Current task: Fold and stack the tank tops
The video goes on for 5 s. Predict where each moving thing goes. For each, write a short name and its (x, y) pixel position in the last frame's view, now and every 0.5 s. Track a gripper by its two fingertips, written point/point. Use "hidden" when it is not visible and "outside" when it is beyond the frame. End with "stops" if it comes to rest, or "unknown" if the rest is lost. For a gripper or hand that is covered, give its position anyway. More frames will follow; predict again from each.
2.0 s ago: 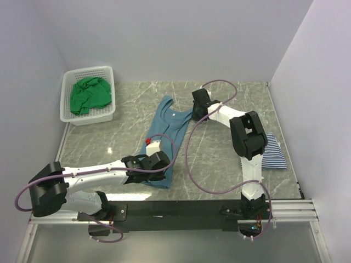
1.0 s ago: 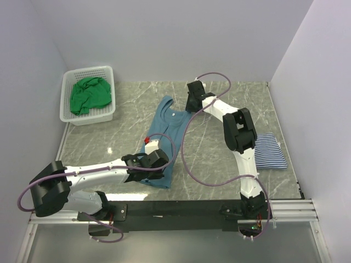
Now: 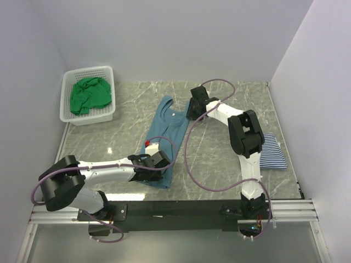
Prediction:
blue tank top: (166, 143) (166, 143) (170, 139) (174, 136) (176, 134) (179, 131) stops
robot's left gripper: (158, 176)/(158, 176) (158, 176)/(158, 176) (160, 177)/(160, 177) (169, 172)/(169, 172) (173, 153)/(177, 153) (172, 156)/(175, 157) (171, 157)/(171, 157) (171, 157)/(171, 157) (171, 157)/(171, 157) (172, 158)/(174, 158) (153, 152)/(164, 150)
robot's right gripper: (187, 118)/(192, 119) (190, 118)/(190, 118) (195, 113)/(195, 113) (202, 107)/(202, 107) (202, 108)/(209, 110) (192, 124)/(198, 125) (190, 127)/(194, 128) (192, 128)/(195, 129) (196, 127)/(199, 128) (199, 127)/(204, 128) (191, 152)/(197, 153)

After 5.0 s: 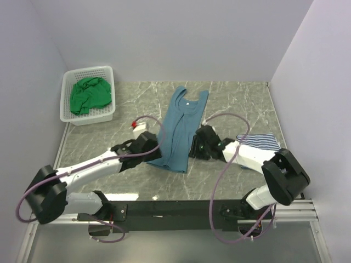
blue tank top: (179, 131) (179, 131) (179, 132) (180, 134) (179, 145) (177, 143) (178, 136) (178, 133) stops
robot's left gripper: (150, 154)/(161, 152) (142, 164)/(152, 160) (147, 160)/(153, 158) (160, 169)/(160, 169) (161, 186)/(161, 186) (164, 171)/(164, 171) (162, 146)/(162, 146) (159, 124)/(163, 122) (157, 123)/(160, 122) (159, 154)/(164, 151) (157, 155)/(163, 150)
robot's right gripper: (190, 155)/(196, 156) (183, 165)/(188, 167) (179, 167)/(184, 169) (190, 170)/(190, 170) (201, 184)/(201, 184) (194, 169)/(194, 169) (196, 147)/(196, 147) (184, 121)/(191, 122) (187, 128)/(195, 129) (193, 148)/(201, 150) (189, 147)/(197, 149)

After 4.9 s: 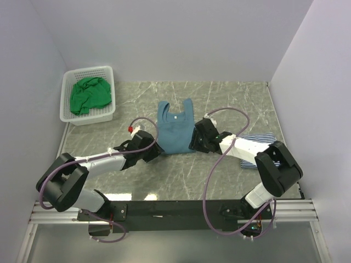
blue tank top: (177, 130) (177, 130) (178, 133) (178, 151) (178, 162) (177, 153) (176, 141) stops
robot's left gripper: (157, 155)/(163, 151) (159, 152)/(163, 149) (163, 151)/(163, 151) (163, 179)/(163, 179) (163, 177)/(163, 177) (159, 147)/(159, 147) (155, 123)/(161, 119) (158, 119)/(161, 118) (160, 128)/(161, 127) (157, 130)/(158, 129) (152, 128)/(154, 126)
robot's right gripper: (190, 147)/(197, 149) (190, 149)/(196, 151) (194, 150)/(194, 150) (195, 177)/(195, 177) (195, 175)/(195, 175) (194, 150)/(194, 150) (187, 124)/(193, 126) (192, 128)/(199, 130) (183, 131)/(188, 132) (189, 130)/(192, 132) (191, 125)/(197, 129)

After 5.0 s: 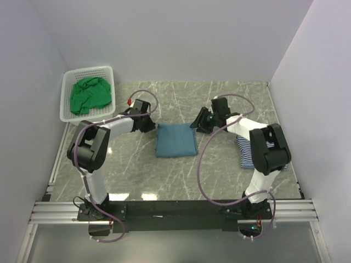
blue tank top: (176, 141) (176, 141) (176, 141) (176, 141) (178, 140) (184, 138) (198, 130) (224, 131) (250, 134) (255, 142) (255, 147)
robot's left gripper: (152, 128)/(155, 127) (156, 125)/(162, 121) (151, 146)/(161, 142) (154, 143)/(163, 139) (162, 140)/(164, 139) (172, 137)/(172, 137) (193, 124)/(193, 124) (221, 124)/(221, 124) (250, 130)/(250, 130) (250, 137)/(252, 137) (242, 133)/(249, 132)
robot's right gripper: (191, 126)/(196, 130) (196, 128)/(205, 131) (192, 142)/(201, 144) (189, 141)/(198, 144) (190, 144)/(190, 144) (195, 140)/(195, 140) (207, 130)/(207, 130) (232, 127)/(232, 127) (258, 134)/(258, 134) (262, 144)/(269, 152) (260, 141)/(272, 154)

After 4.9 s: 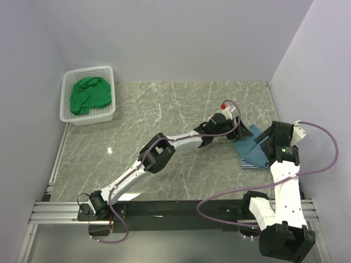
green tank top: (90, 95) (90, 95) (90, 95) (90, 95) (90, 95) (90, 95) (91, 95) (92, 86) (106, 68) (152, 72) (171, 141)
robot's left gripper: (245, 136)/(252, 135) (230, 114)/(237, 111) (210, 119)/(216, 116) (185, 99)/(193, 95) (94, 84)/(103, 73) (92, 104)/(101, 95) (98, 96)/(98, 96) (78, 52)/(78, 52) (90, 17)/(90, 17) (116, 20)/(116, 20) (150, 155)/(150, 155)
robot's right gripper: (261, 141)/(274, 155) (256, 140)/(265, 152) (264, 160)/(267, 170) (257, 129)/(267, 143) (196, 114)/(211, 118) (185, 118)/(199, 121) (185, 119)/(199, 121) (184, 117)/(197, 119) (183, 107)/(197, 109) (195, 99)/(209, 103) (199, 139)/(213, 142)

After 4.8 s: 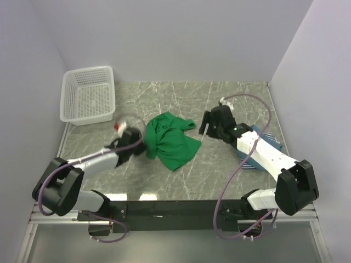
green tank top: (171, 140) (171, 142) (171, 142) (176, 125) (178, 98) (174, 61) (173, 110) (174, 116) (174, 117) (174, 117) (173, 120)
robot's left gripper: (147, 145)/(147, 145) (151, 156)/(151, 156) (150, 153)/(150, 153) (140, 127)/(140, 127) (132, 97)/(132, 97) (140, 29)/(140, 29) (136, 122)/(138, 115) (133, 156)/(137, 149) (151, 152)/(161, 147) (152, 155)/(158, 153) (136, 159)/(136, 159)
robot's right gripper: (200, 130)/(214, 134) (195, 142)/(207, 145) (197, 140)/(197, 140) (204, 102)/(204, 102) (215, 60)/(215, 60) (218, 29)/(218, 29) (212, 119)/(216, 120) (209, 149)/(218, 152) (211, 143)/(220, 147) (209, 143)/(218, 147) (210, 144)/(215, 147)

